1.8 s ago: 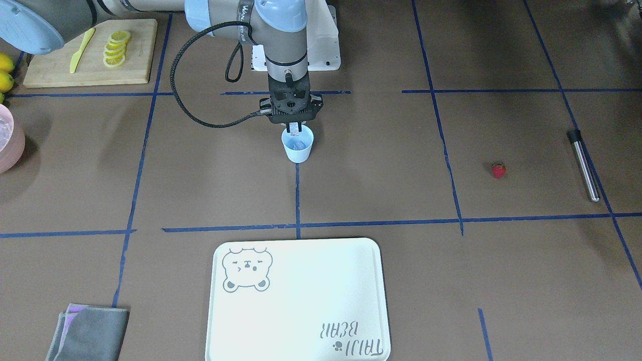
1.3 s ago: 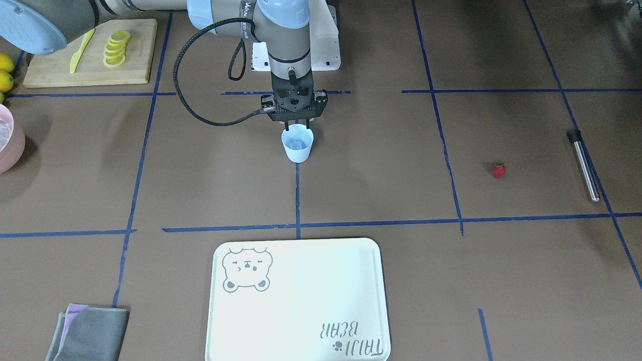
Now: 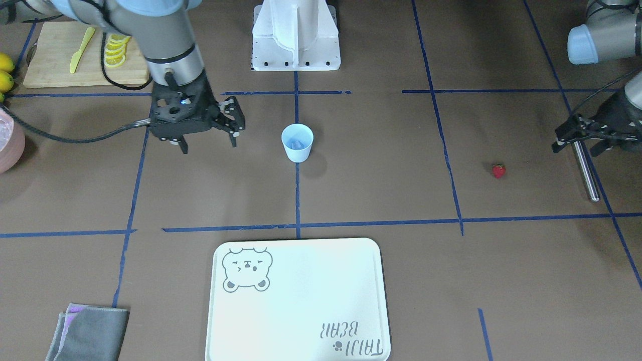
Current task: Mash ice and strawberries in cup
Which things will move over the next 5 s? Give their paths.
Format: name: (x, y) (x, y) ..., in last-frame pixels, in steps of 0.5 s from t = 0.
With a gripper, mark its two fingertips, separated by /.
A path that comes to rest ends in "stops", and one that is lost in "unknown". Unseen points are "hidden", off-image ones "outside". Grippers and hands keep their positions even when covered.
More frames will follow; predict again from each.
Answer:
red strawberry: (499, 170) (499, 170) (499, 170) (499, 170) (499, 170) (499, 170) (499, 170) (499, 170) (472, 162) (437, 151) (401, 141)
robot's left gripper: (595, 155)/(558, 150) (544, 161)/(510, 160) (518, 166)/(485, 165) (512, 170)/(480, 169) (513, 171)/(482, 170) (513, 170)/(485, 170) (510, 171)/(487, 170) (503, 171)/(493, 171) (503, 166)/(492, 166) (458, 155)/(446, 156) (375, 133)/(362, 135)
robot's right gripper: (237, 148)/(192, 153) (116, 161)/(64, 171) (22, 157)/outside (11, 155)/outside (11, 155)/outside (13, 157)/outside (13, 157)/outside (13, 157)/outside (13, 156)/outside outside outside

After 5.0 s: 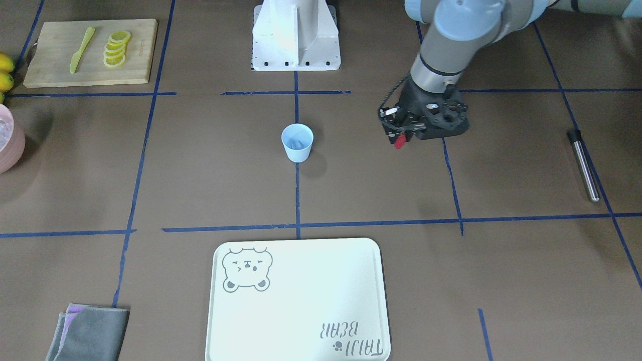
red strawberry: (400, 140) (331, 135) (301, 131) (297, 129) (296, 131) (299, 137) (301, 142) stops
robot's left gripper: (372, 133)/(360, 135) (317, 132)/(305, 133) (304, 126)/(292, 128) (301, 125)/(290, 127) (305, 127)/(288, 128) (319, 128)/(284, 131) (366, 140)/(329, 142) (448, 162)/(409, 162) (550, 179)/(507, 177) (630, 183)/(588, 179) outside/(611, 181)

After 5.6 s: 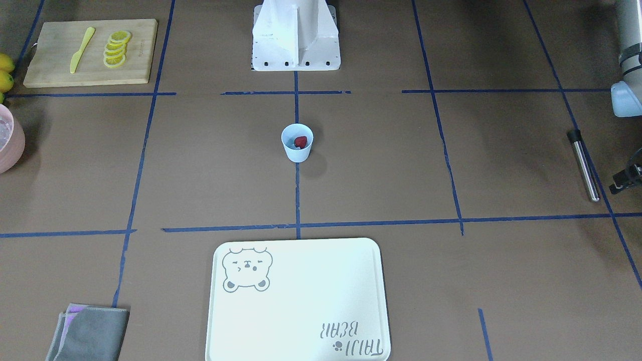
steel muddler with black tip: (584, 165) (584, 165) (584, 165) (584, 165) (584, 165) (584, 165) (584, 165) (582, 166) (577, 166) (558, 167) (515, 170)
robot's left gripper: outside/(613, 192) (625, 194)/(592, 194) (614, 187)/(582, 186) (613, 181)/(582, 180) (610, 184)/(579, 183) (605, 185)/(578, 184) (599, 185)/(576, 183) (593, 185)/(580, 184) (588, 185)/(579, 184) (577, 190)/(566, 188) (551, 201)/(538, 197)

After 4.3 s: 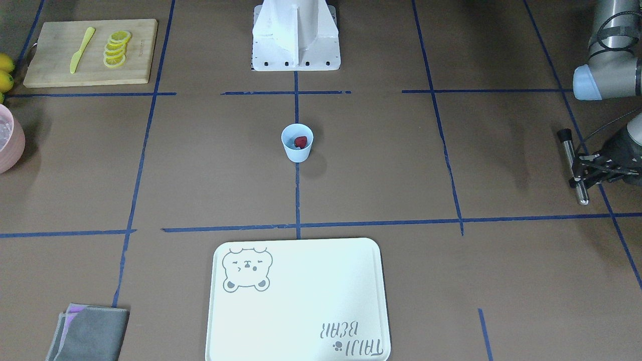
steel muddler with black tip: (574, 166) (531, 169) (488, 172) (445, 174) (376, 144) (321, 118) (315, 118) (312, 127) (308, 135) (305, 132) (301, 128)
robot's left gripper: (582, 187)/(572, 186) (566, 197)/(554, 194) (514, 202)/(502, 196) (453, 189)/(441, 180) (342, 154)/(333, 143) (319, 120)/(312, 108) (306, 122)/(299, 110) (310, 134)/(303, 122) (311, 139)/(304, 128) (306, 135)/(299, 124) (302, 132)/(295, 121)

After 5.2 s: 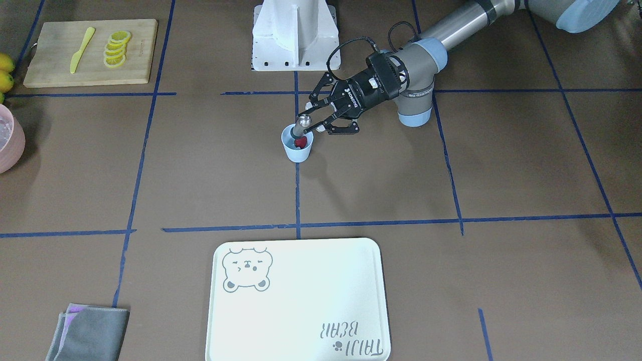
steel muddler with black tip: (300, 127) (301, 131) (302, 135) (303, 138) (304, 139) (307, 140) (312, 140) (317, 140) (377, 139) (452, 138) (498, 131)
robot's left gripper: (302, 133)/(296, 121) (302, 135)/(296, 124) (304, 140)/(297, 129) (304, 144)/(297, 133) (304, 145)/(298, 135) (304, 145)/(297, 134) (310, 149)/(303, 138) (329, 149)/(321, 135) (370, 149)/(361, 137) (483, 160)/(472, 152) (556, 156)/(547, 152)

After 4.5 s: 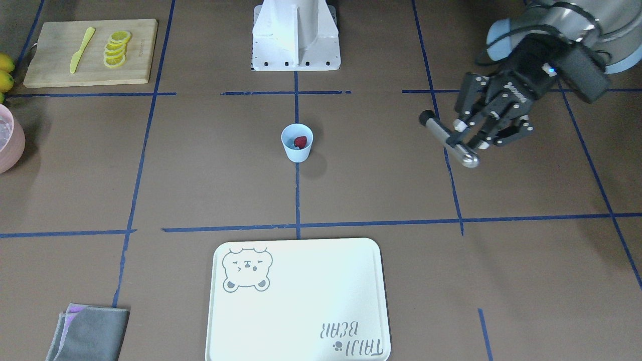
steel muddler with black tip: (448, 138) (494, 132) (539, 125) (585, 118) (592, 128) (596, 140) (592, 146) (589, 152) (582, 156) (575, 158) (575, 158)
robot's left gripper: (474, 160)/(462, 151) (553, 156)/(543, 152) (578, 151)/(568, 150) (598, 142)/(587, 141) (604, 148)/(594, 149) (605, 161)/(595, 162) (597, 170)/(587, 170) (598, 173)/(588, 173) (590, 175)/(581, 175) (594, 175)/(577, 175) (607, 174)/(574, 172)

